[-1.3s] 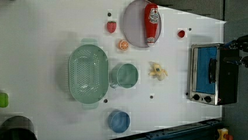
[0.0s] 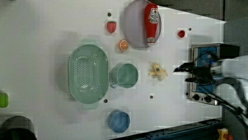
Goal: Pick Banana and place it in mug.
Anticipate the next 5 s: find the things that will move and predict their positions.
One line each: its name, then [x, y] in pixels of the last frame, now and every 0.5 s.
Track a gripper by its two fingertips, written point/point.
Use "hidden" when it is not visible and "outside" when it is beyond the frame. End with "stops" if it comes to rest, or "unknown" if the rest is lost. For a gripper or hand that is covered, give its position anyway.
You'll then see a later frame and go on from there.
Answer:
peeled yellow toy banana: [158, 72] [158, 72] [159, 70] [161, 64] stops
black robot gripper: [174, 71]/[185, 80] [161, 73]/[172, 80] [151, 74]/[162, 79] [153, 71]/[159, 74] [177, 69]/[183, 72] [200, 66]/[207, 70] [181, 73]/[188, 77] [165, 74]/[174, 80] [149, 75]/[161, 83] [133, 75]/[148, 86] [185, 70]/[198, 87]

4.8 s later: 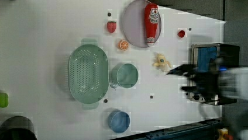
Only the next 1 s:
black robot gripper: [166, 74]/[181, 89] [213, 65]/[223, 84] [238, 69]/[247, 87]

